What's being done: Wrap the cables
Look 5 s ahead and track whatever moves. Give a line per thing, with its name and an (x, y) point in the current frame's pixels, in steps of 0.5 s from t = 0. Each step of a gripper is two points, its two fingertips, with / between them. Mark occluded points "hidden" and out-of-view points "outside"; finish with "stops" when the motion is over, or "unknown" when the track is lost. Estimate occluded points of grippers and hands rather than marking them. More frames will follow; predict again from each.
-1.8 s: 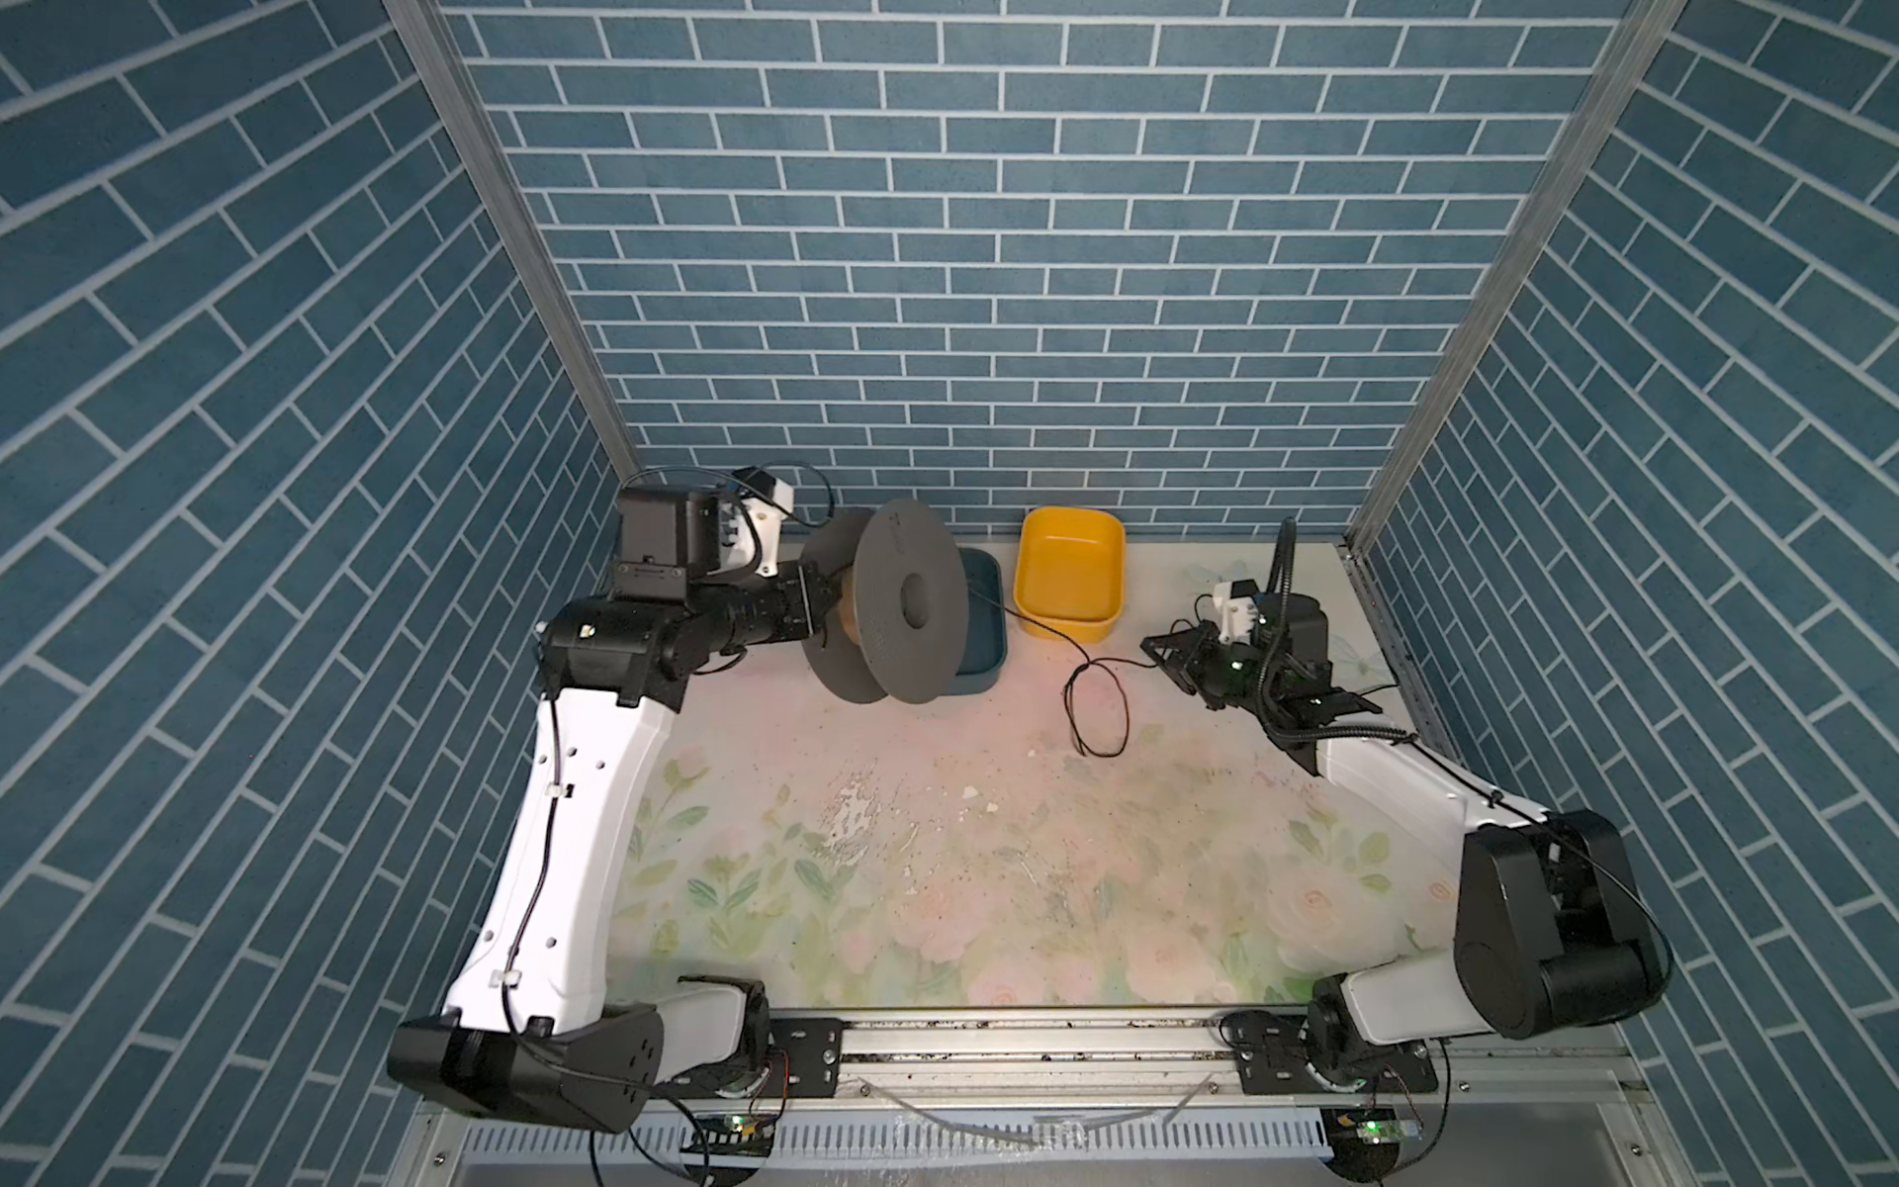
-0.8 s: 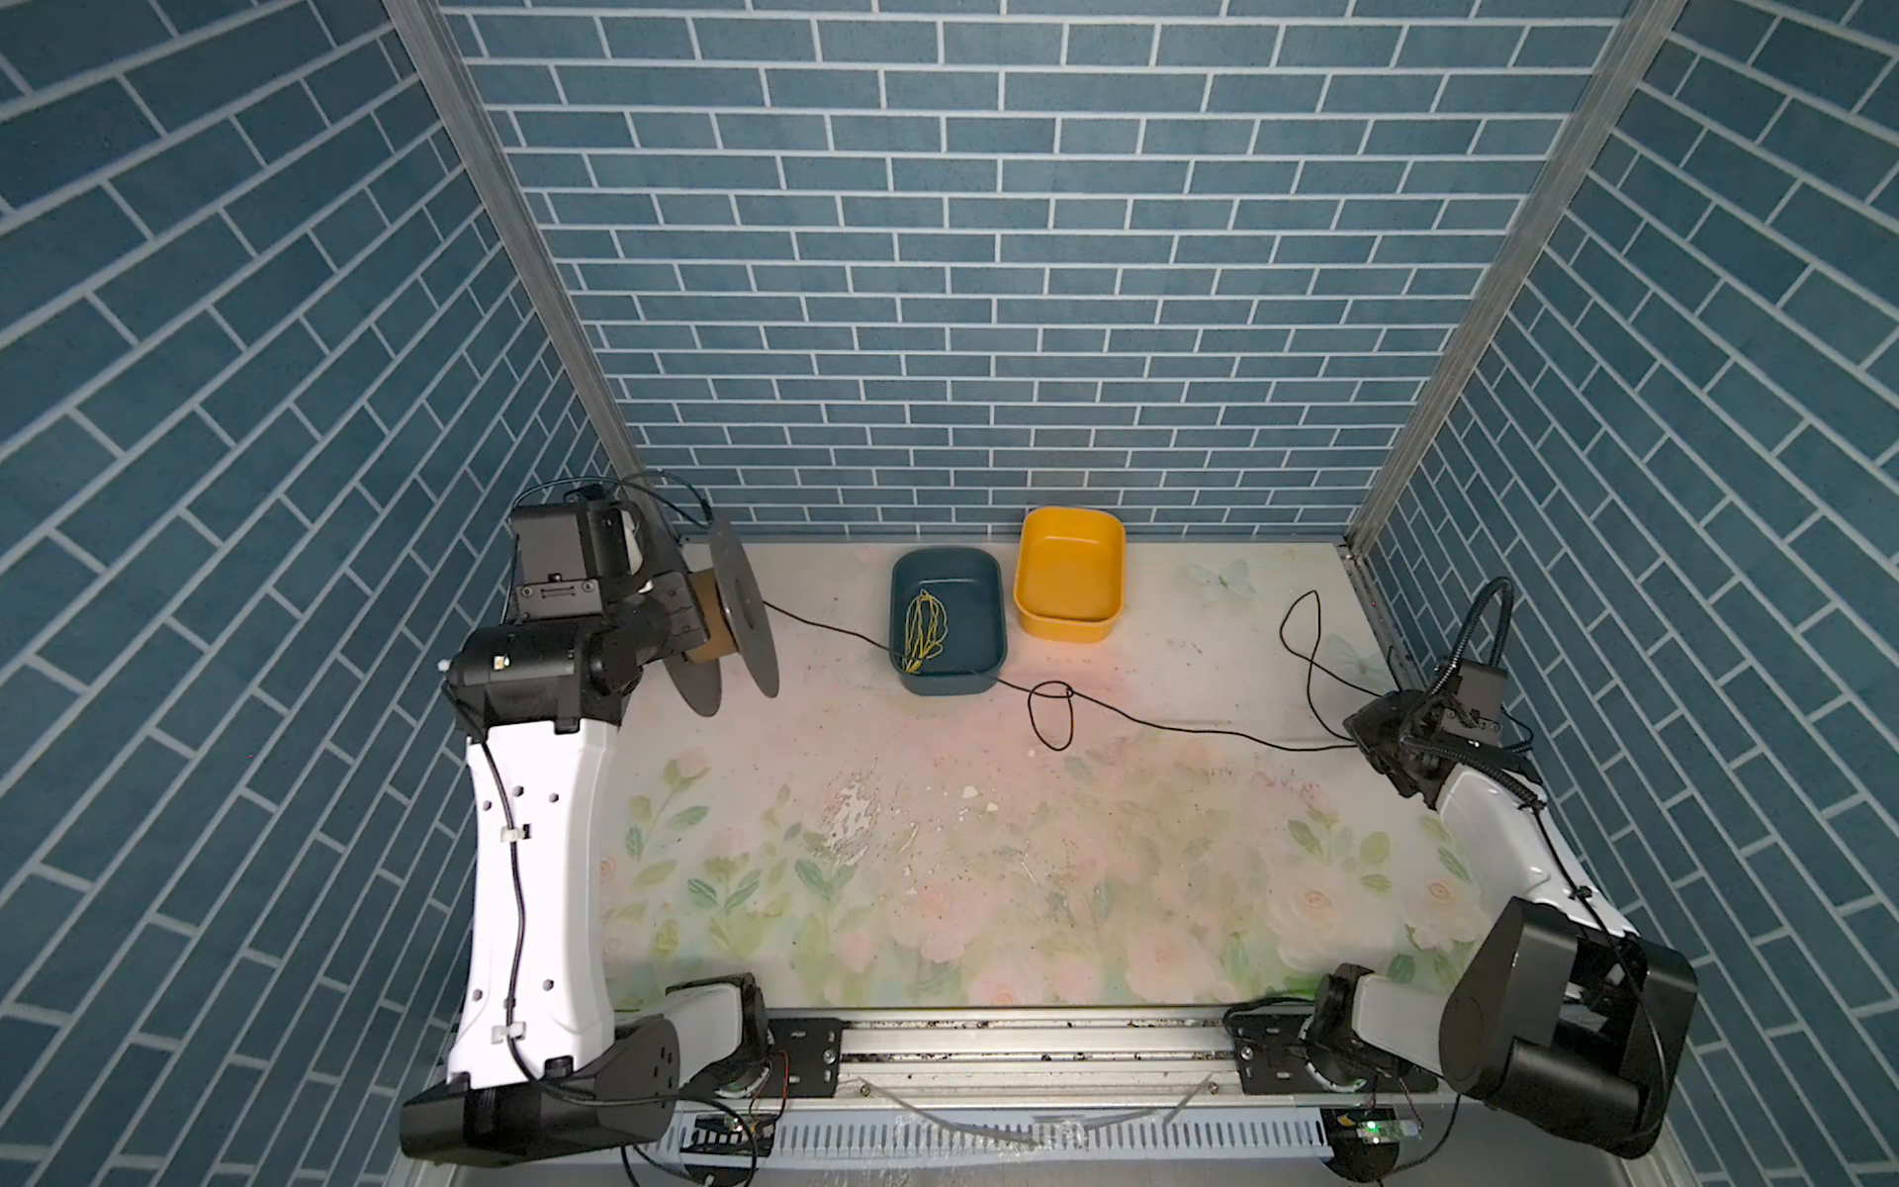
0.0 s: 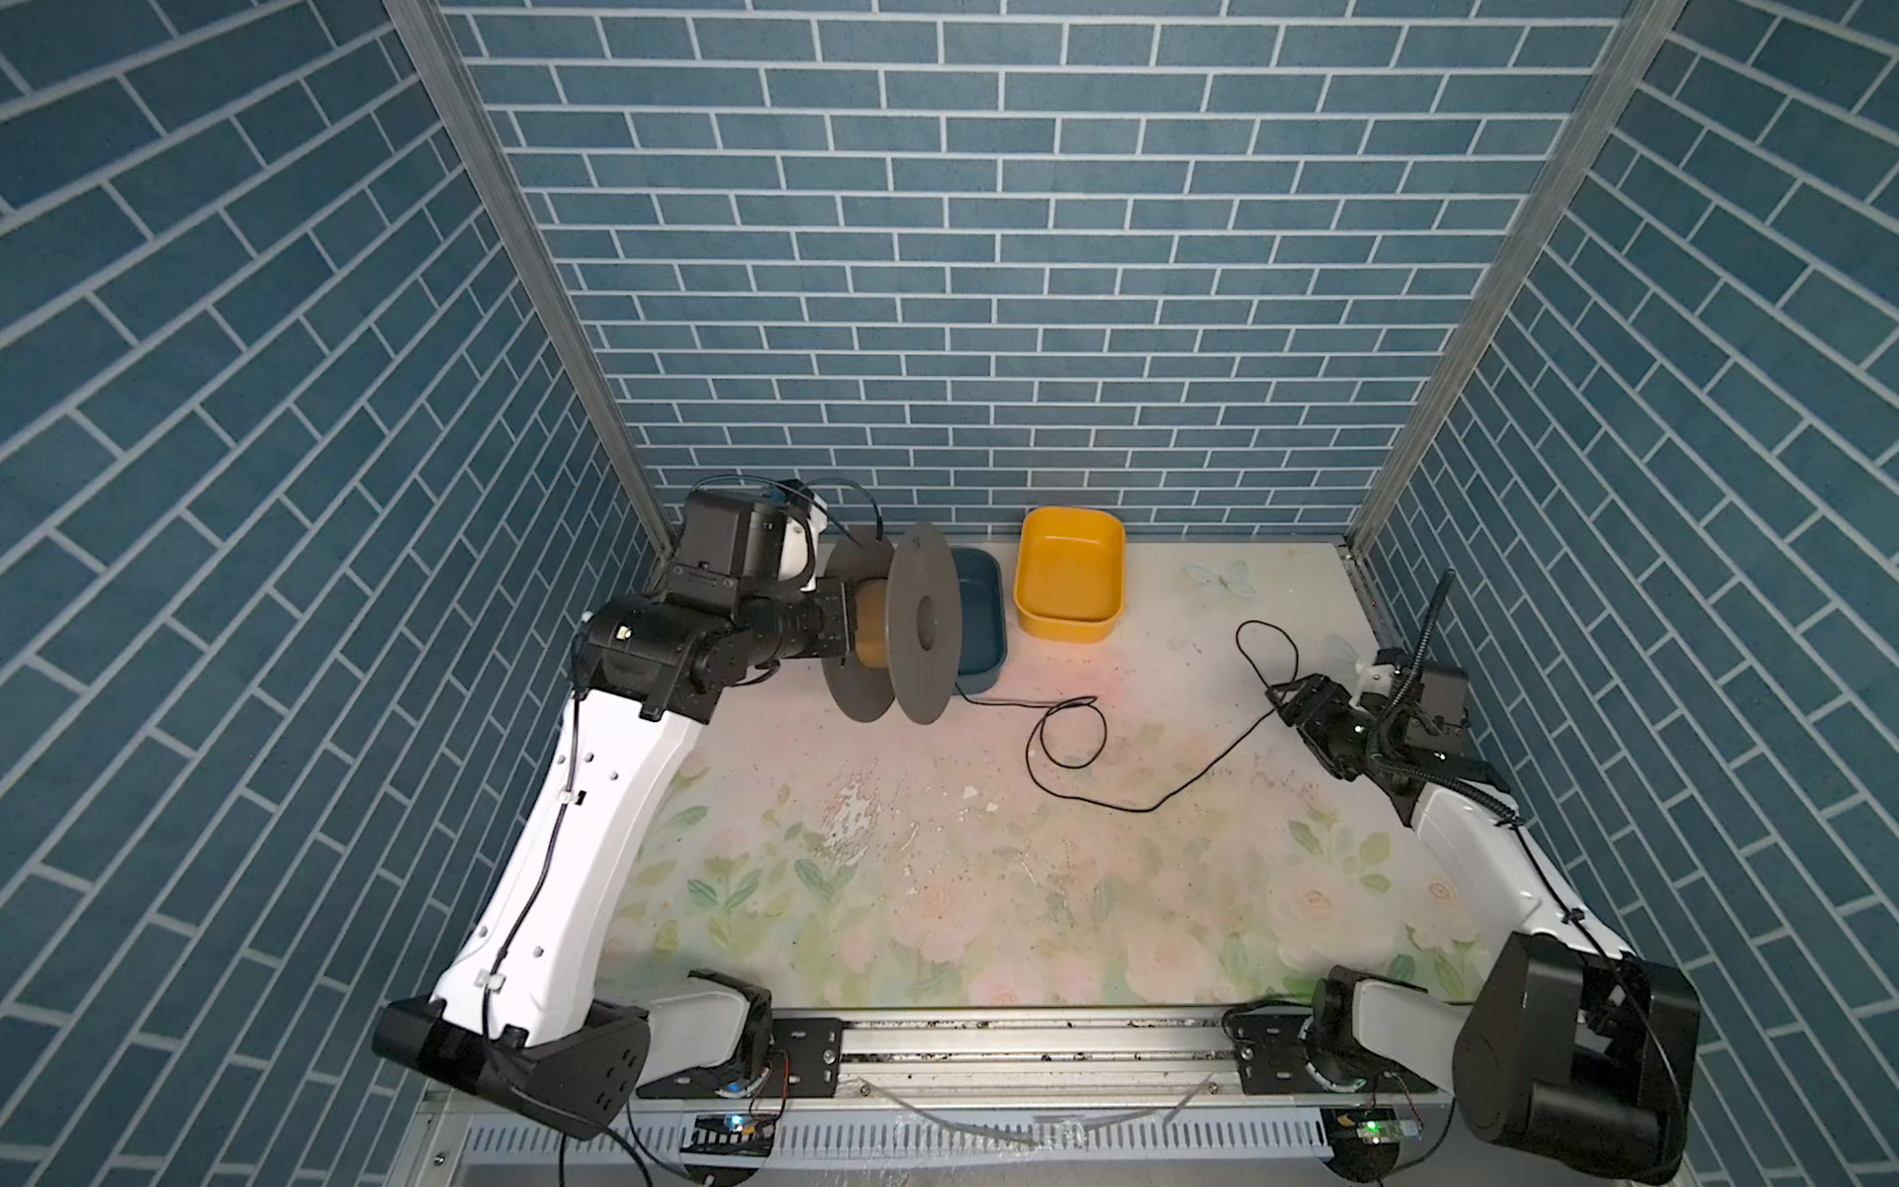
grey cable spool: (893, 623) (932, 614) (935, 612) (939, 611) (943, 611) (939, 611) (935, 602) (911, 597) (919, 618) (937, 649) (956, 673)
thin black cable: (1134, 807) (1128, 801) (1150, 781) (1163, 764) (1163, 755) (1163, 754) (1173, 763) stops
robot's left gripper: (851, 609)/(855, 609) (886, 598)/(890, 598) (892, 597)/(895, 597) (894, 598)/(897, 598) (895, 598)/(899, 598) (893, 598)/(896, 598) (887, 592)/(890, 591) (859, 587)/(862, 586) (886, 604)/(889, 604) (912, 626)/(916, 626) (931, 651)/(935, 652)
robot's right gripper: (1269, 691)/(1297, 724) (1154, 672)/(1183, 680) (1047, 698)/(1073, 687) (994, 718)/(1020, 697) (978, 713)/(1000, 696) (987, 705)/(988, 705) (1007, 732)/(1008, 731) (995, 778)/(995, 777) (985, 740)/(986, 739) (1005, 671)/(1006, 670) (1022, 638)/(1024, 637)

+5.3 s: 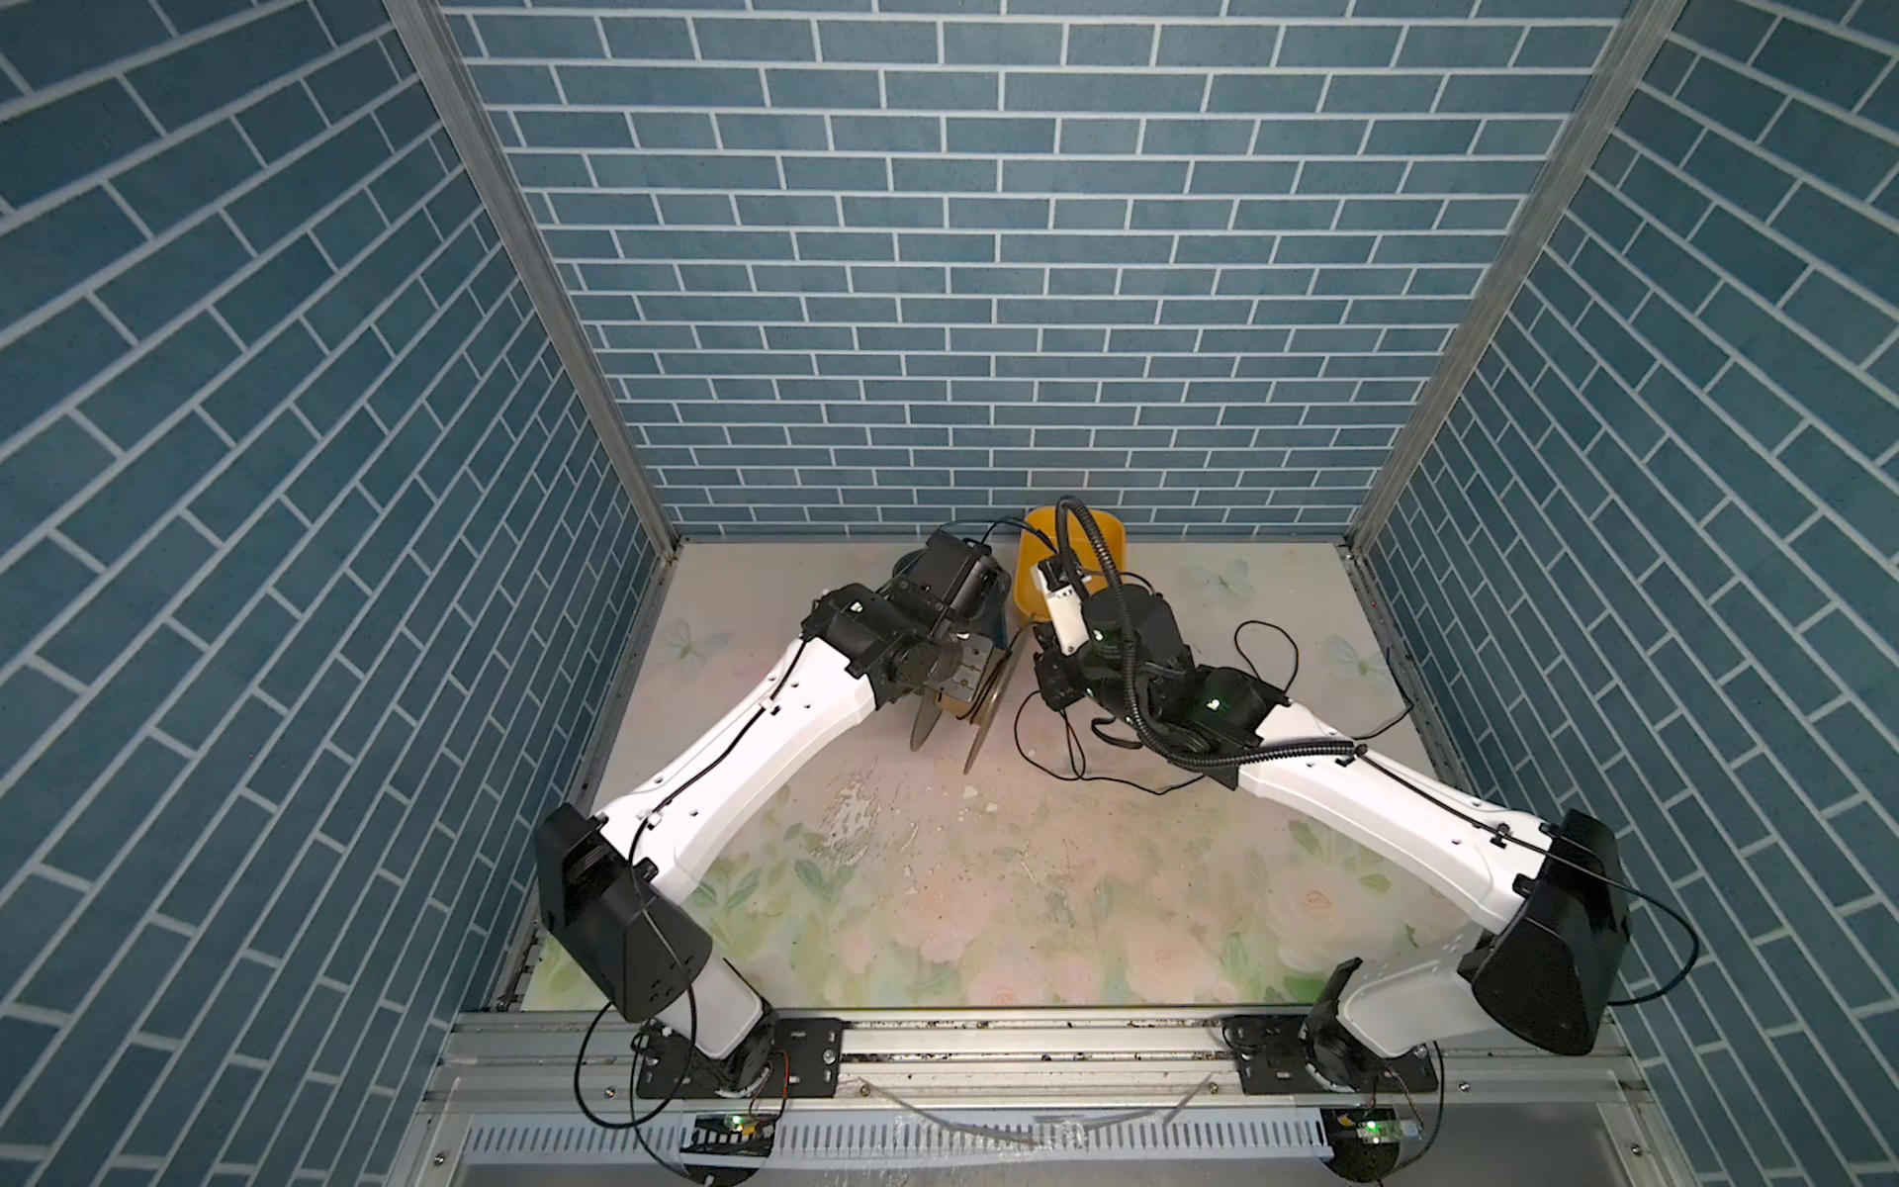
grey cable spool: (967, 685) (970, 694) (958, 703) (967, 703) (970, 686) (919, 647) (847, 624) (796, 629) (832, 635) (894, 643) (926, 642)
thin black cable: (1163, 780) (1163, 792) (1187, 783) (1190, 780) (1196, 763) (1192, 758) (1211, 731) (1213, 694) (1207, 698) (1191, 705) (1186, 715)
robot's left gripper: (949, 655)/(952, 657) (954, 655)/(957, 656) (944, 664)/(947, 665) (950, 664)/(952, 666) (958, 655)/(961, 657) (875, 617)/(878, 617) (796, 615)/(799, 613) (746, 628)/(748, 626) (783, 628)/(786, 626) (862, 639)/(864, 638) (879, 628)/(882, 627)
robot's right gripper: (1040, 628)/(1042, 627) (1054, 627)/(1062, 623) (1051, 644)/(1071, 636) (1054, 698)/(1090, 682) (1036, 734)/(1053, 723) (1069, 727)/(1070, 727) (1147, 714)/(1148, 714) (1263, 722)/(1264, 722) (1259, 722)/(1275, 734) (1214, 707)/(1254, 726) (1112, 725)/(1146, 724)

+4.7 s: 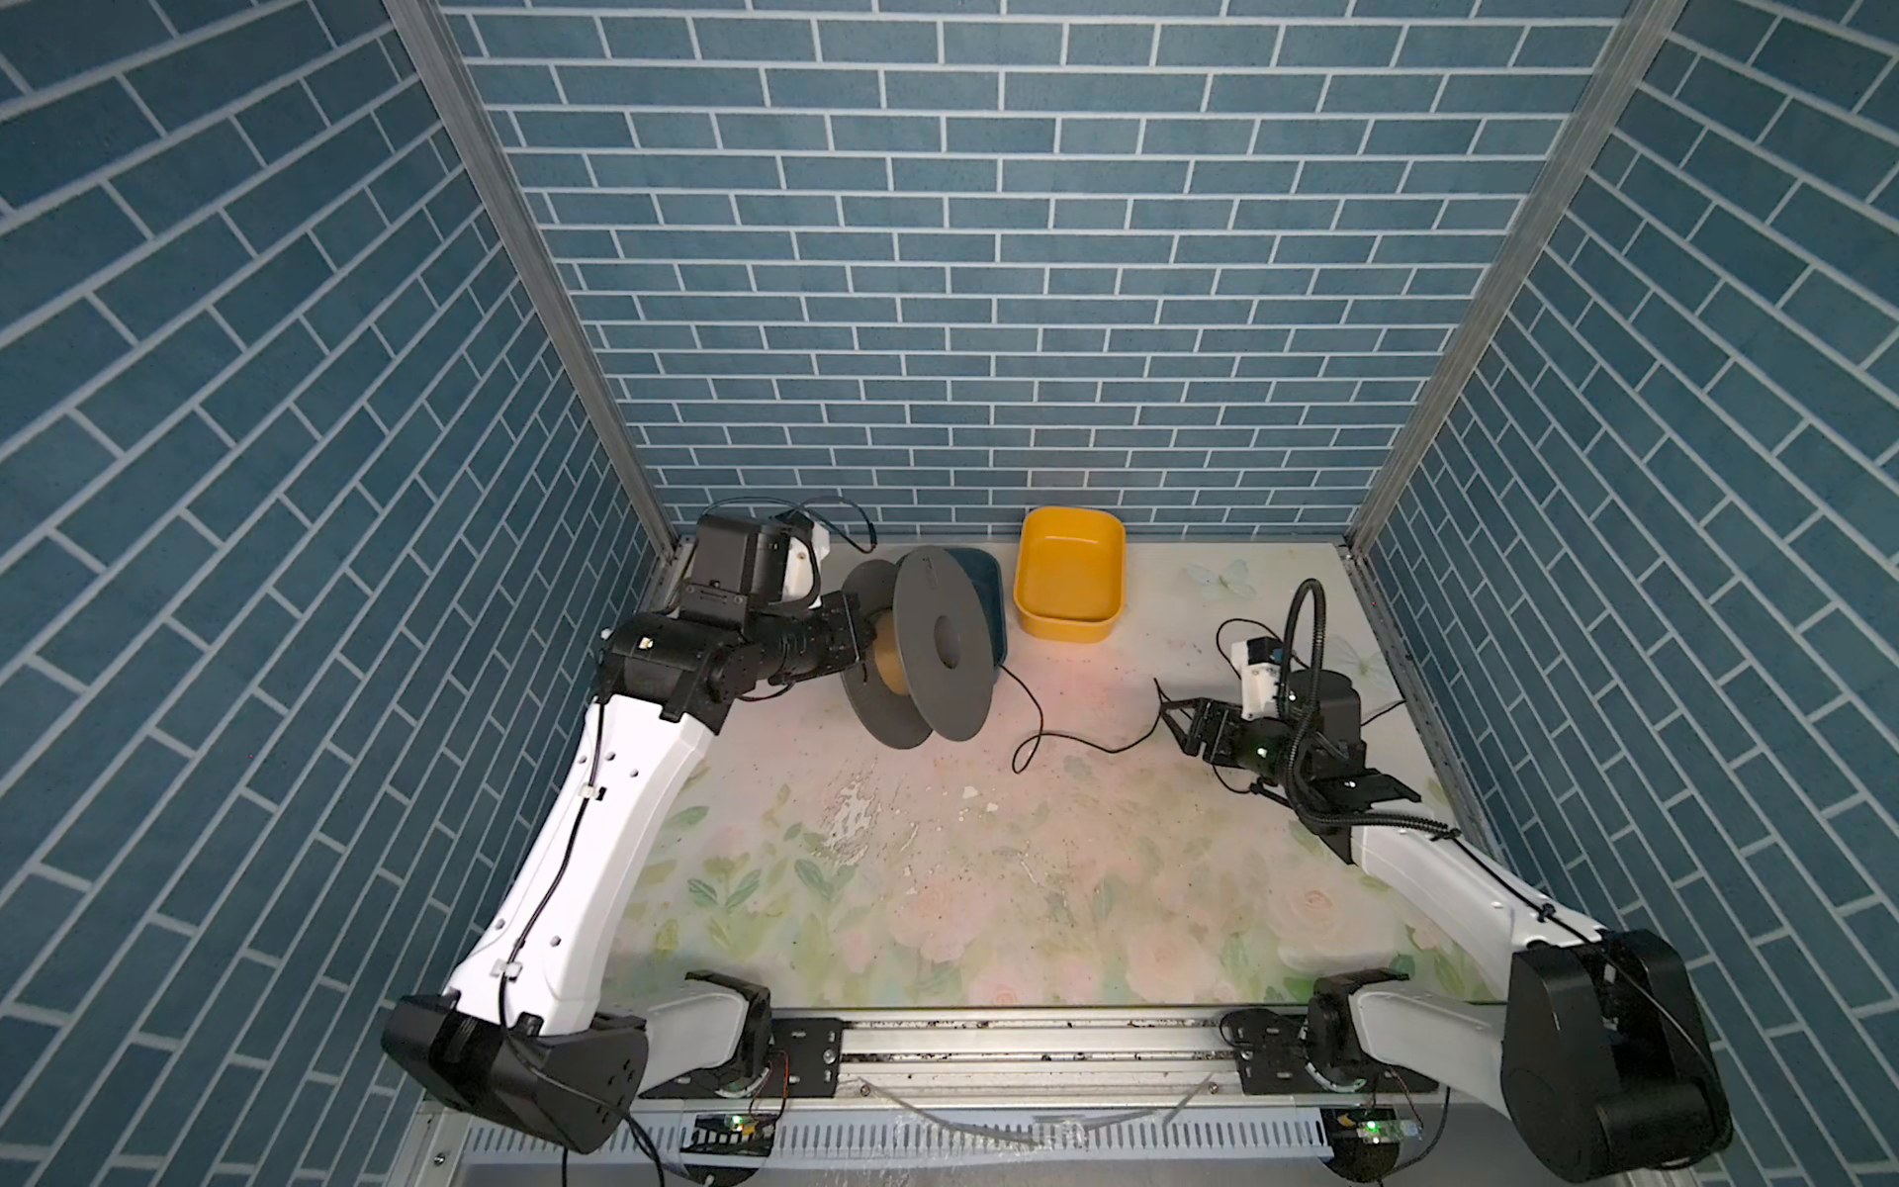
grey cable spool: (920, 647) (932, 637) (937, 630) (931, 624) (916, 611) (919, 621) (933, 645) (953, 675) (973, 697) (989, 698) (993, 700)
thin black cable: (1181, 709) (1191, 719) (1193, 731) (1193, 752) (1186, 755) (1178, 748) (1185, 741) (1202, 729) (1208, 712) (1211, 693) (1211, 689)
robot's left gripper: (872, 633)/(875, 632) (884, 624)/(887, 623) (887, 621)/(890, 620) (886, 616)/(888, 615) (865, 593)/(868, 592) (883, 613)/(886, 613) (909, 619)/(912, 620) (939, 638)/(942, 639) (961, 659)/(964, 660) (981, 658)/(984, 660) (988, 662)/(991, 664)
robot's right gripper: (1162, 708)/(1200, 716) (1075, 743)/(1107, 736) (1039, 758)/(1068, 742) (1037, 756)/(1038, 756) (991, 775)/(992, 774) (978, 775)/(979, 773) (1011, 732)/(1012, 731) (1034, 693)/(1036, 692) (1060, 662)/(1061, 661) (1079, 645)/(1081, 644) (1082, 646)/(1083, 645)

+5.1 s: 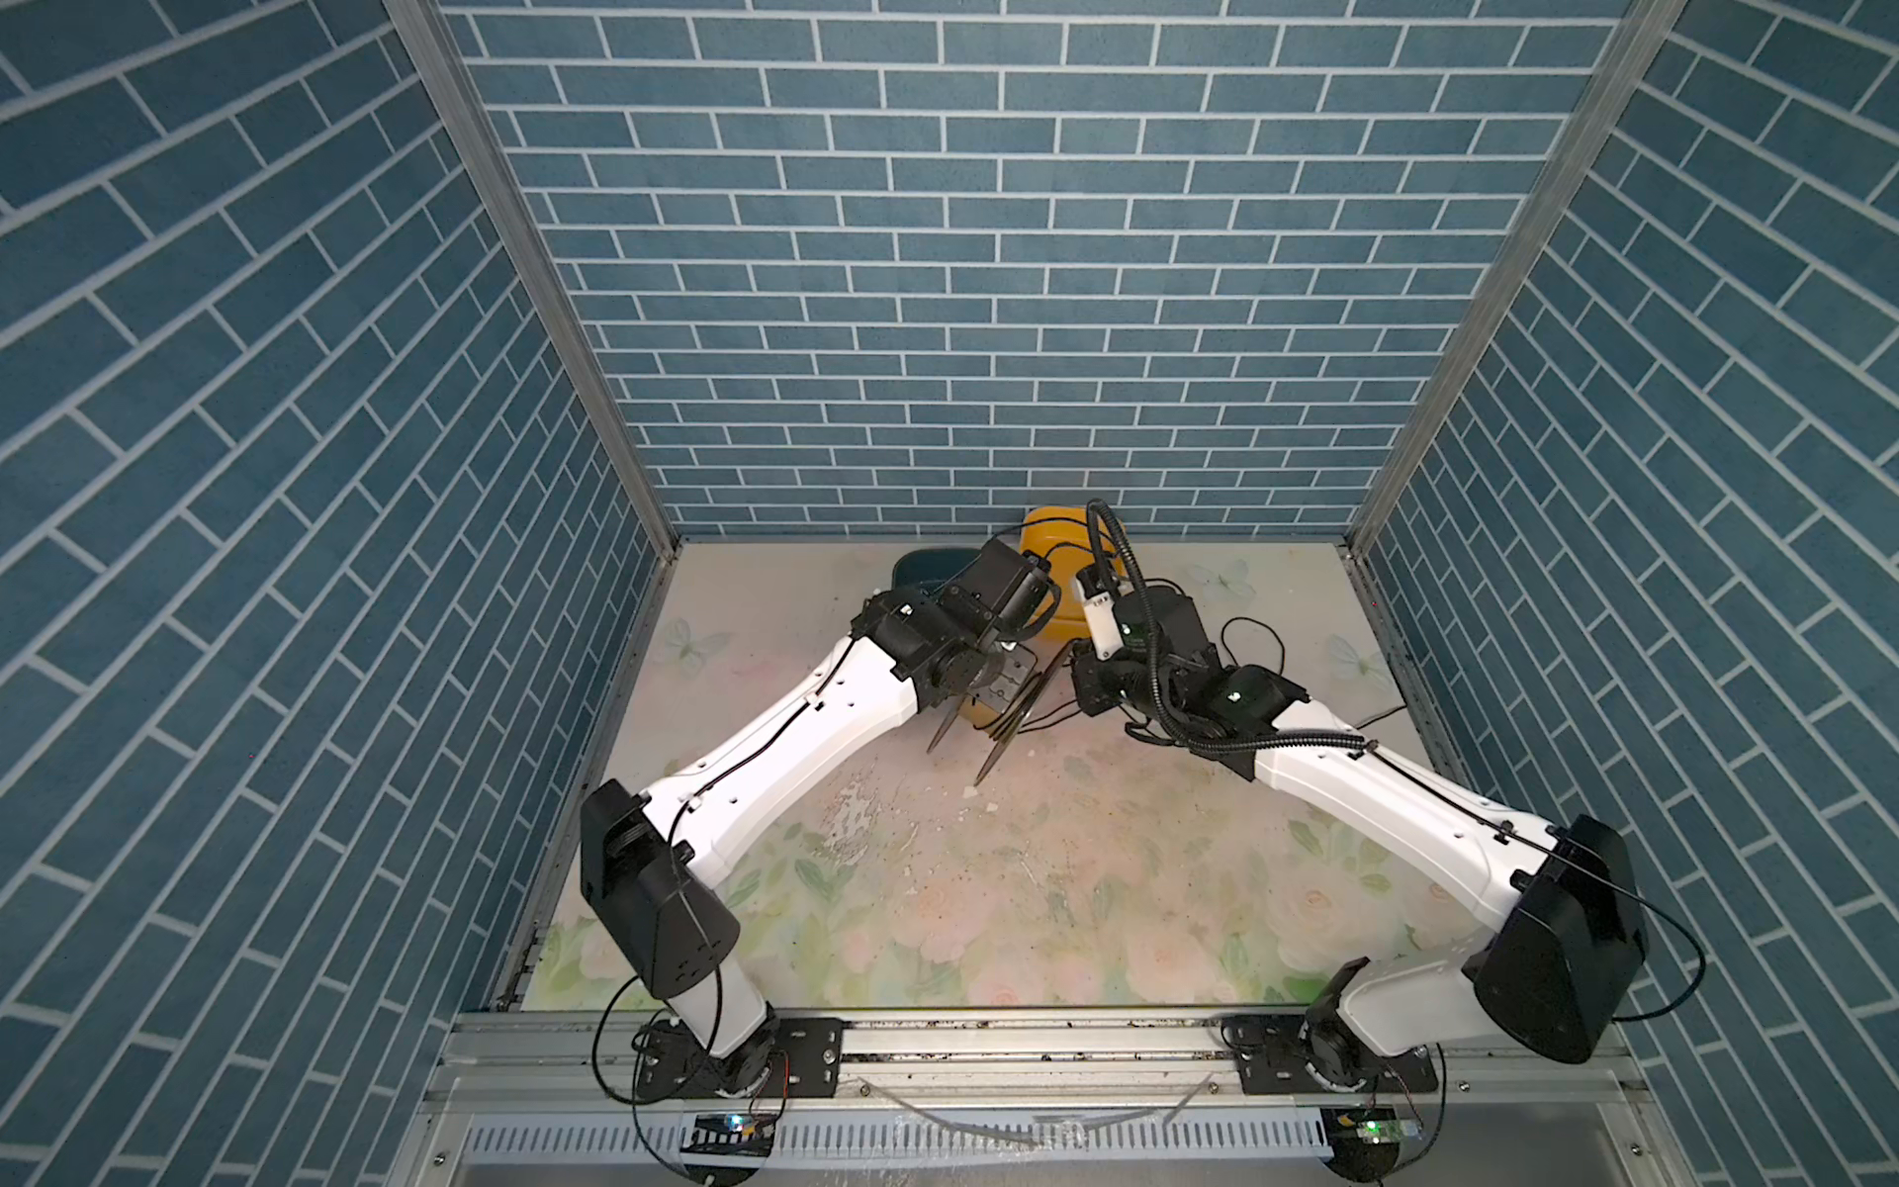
grey cable spool: (994, 700) (968, 724) (969, 719) (977, 698) (979, 687) (960, 674) (878, 634) (843, 630) (840, 635) (877, 638) (932, 638)
thin black cable: (1211, 688) (1208, 683) (1208, 695) (1196, 702) (1189, 703) (1176, 698) (1171, 682) (1190, 705) (1198, 720) (1182, 706) (1163, 673)
robot's left gripper: (988, 661)/(991, 663) (958, 687)/(961, 689) (951, 676)/(953, 678) (953, 655)/(956, 656) (939, 642)/(941, 643) (944, 643)/(947, 644) (827, 613)/(830, 613) (787, 621)/(790, 620) (786, 627)/(789, 626) (822, 629)/(824, 627) (886, 616)/(888, 615)
robot's right gripper: (1080, 646)/(1082, 645) (1106, 643)/(1121, 640) (1065, 707)/(1110, 691) (1094, 725)/(1137, 710) (1123, 702)/(1159, 709) (1092, 690)/(1114, 710) (1159, 677)/(1159, 678) (1262, 705)/(1262, 706) (1311, 735)/(1312, 737) (1289, 723)/(1307, 754) (1229, 712)/(1251, 735)

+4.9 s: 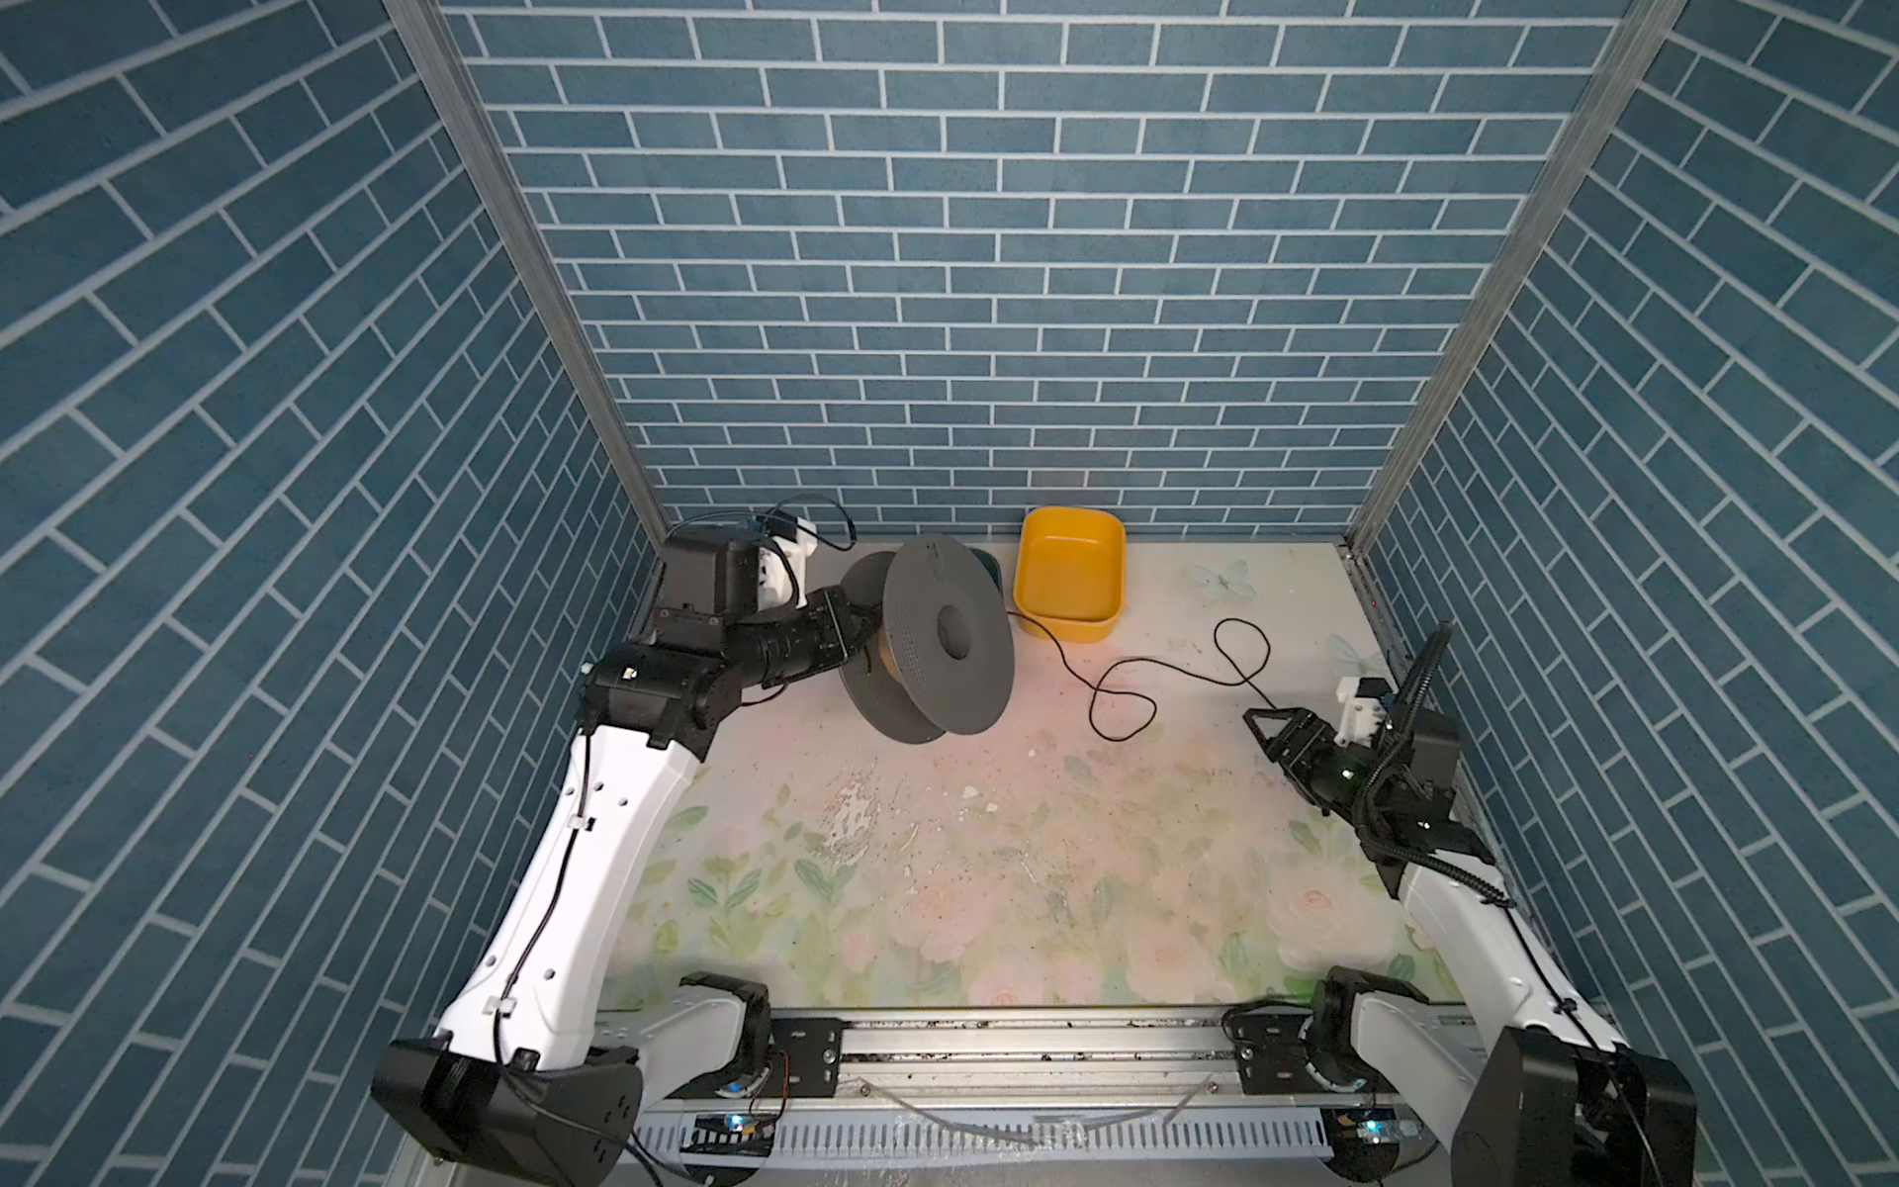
grey cable spool: (929, 638) (942, 638) (951, 638) (955, 638) (955, 633) (932, 625) (914, 630) (909, 642) (915, 658) (928, 686) (941, 716)
thin black cable: (1160, 671) (1169, 678) (1178, 680) (1185, 675) (1187, 676) (1196, 688) stops
robot's left gripper: (876, 620)/(878, 619) (895, 617)/(898, 616) (897, 617)/(899, 616) (899, 618)/(902, 617) (902, 613)/(904, 612) (883, 606)/(886, 605) (870, 613)/(873, 612) (879, 621)/(883, 621) (892, 630)/(895, 630) (918, 674)/(921, 675) (940, 677)/(944, 678)
robot's right gripper: (1248, 714)/(1270, 741) (1168, 687)/(1193, 695) (1098, 682)/(1125, 673) (1066, 687)/(1093, 670) (1065, 664)/(1066, 663) (1051, 700)/(1052, 700) (1015, 766)/(1016, 765) (976, 797)/(976, 795) (977, 760)/(978, 758) (1000, 692)/(1001, 691) (1030, 668)/(1032, 667)

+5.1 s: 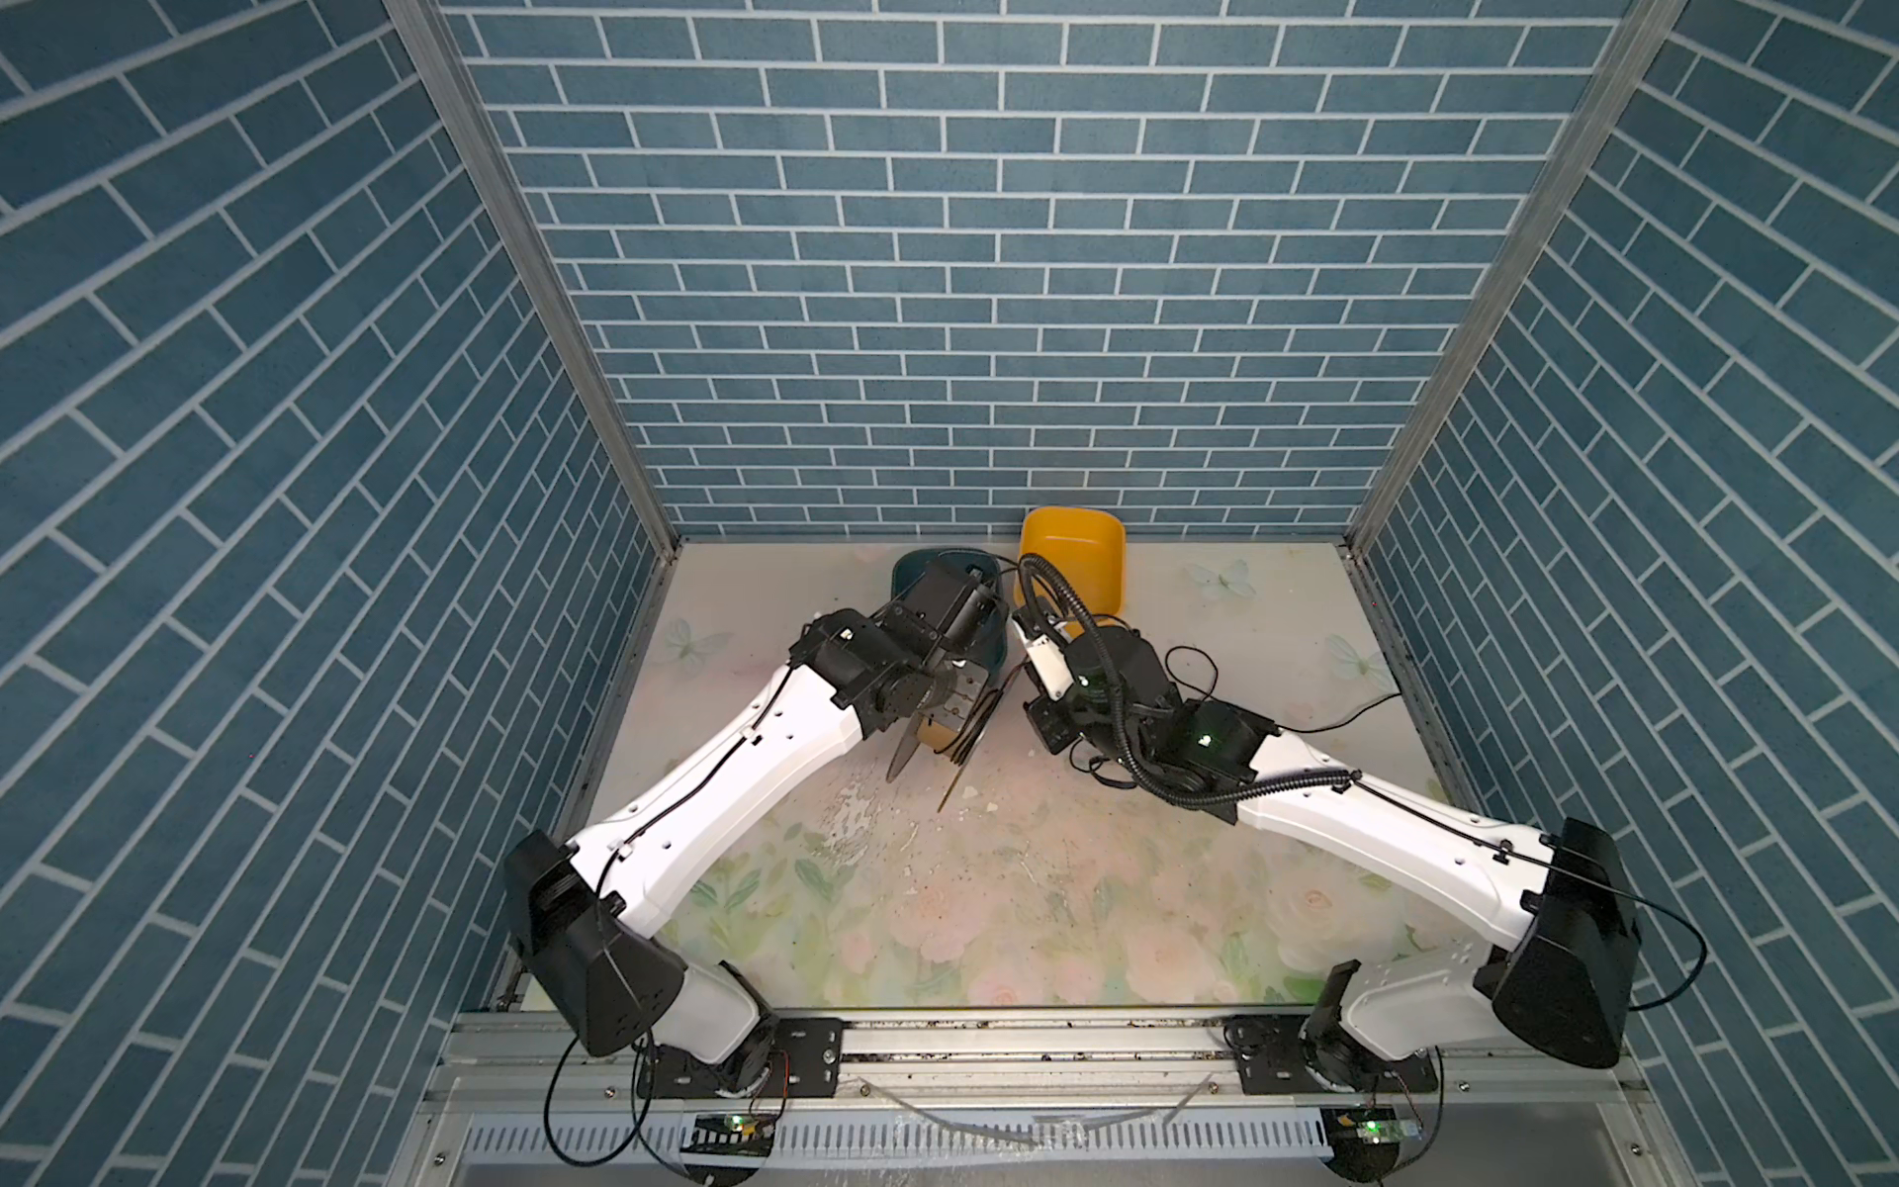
grey cable spool: (944, 718) (957, 732) (967, 734) (974, 718) (976, 707) (978, 696) (979, 684) (985, 668) (970, 629) (917, 608) (902, 614)
thin black cable: (1202, 700) (1206, 694) (1211, 695) (1208, 699) (1204, 701) (1200, 703) (1197, 705) (1196, 715) (1202, 724) (1187, 727) (1163, 745)
robot's left gripper: (944, 678)/(947, 679) (949, 693)/(951, 696) (957, 687)/(959, 689) (949, 663)/(952, 664) (947, 653)/(950, 654) (948, 647)/(951, 648) (945, 642)/(948, 643) (944, 626)/(946, 626) (919, 605)/(921, 604) (867, 592)/(870, 590) (859, 596)/(862, 595)
robot's right gripper: (1032, 667)/(1034, 665) (1080, 655)/(1089, 649) (1061, 683)/(1097, 663) (1073, 713)/(1112, 685) (1109, 720)/(1150, 693) (1135, 713)/(1167, 701) (1130, 698)/(1138, 695) (1128, 702)/(1129, 702) (1112, 714)/(1113, 714) (1055, 730)/(1056, 729) (1008, 729)/(1009, 728)

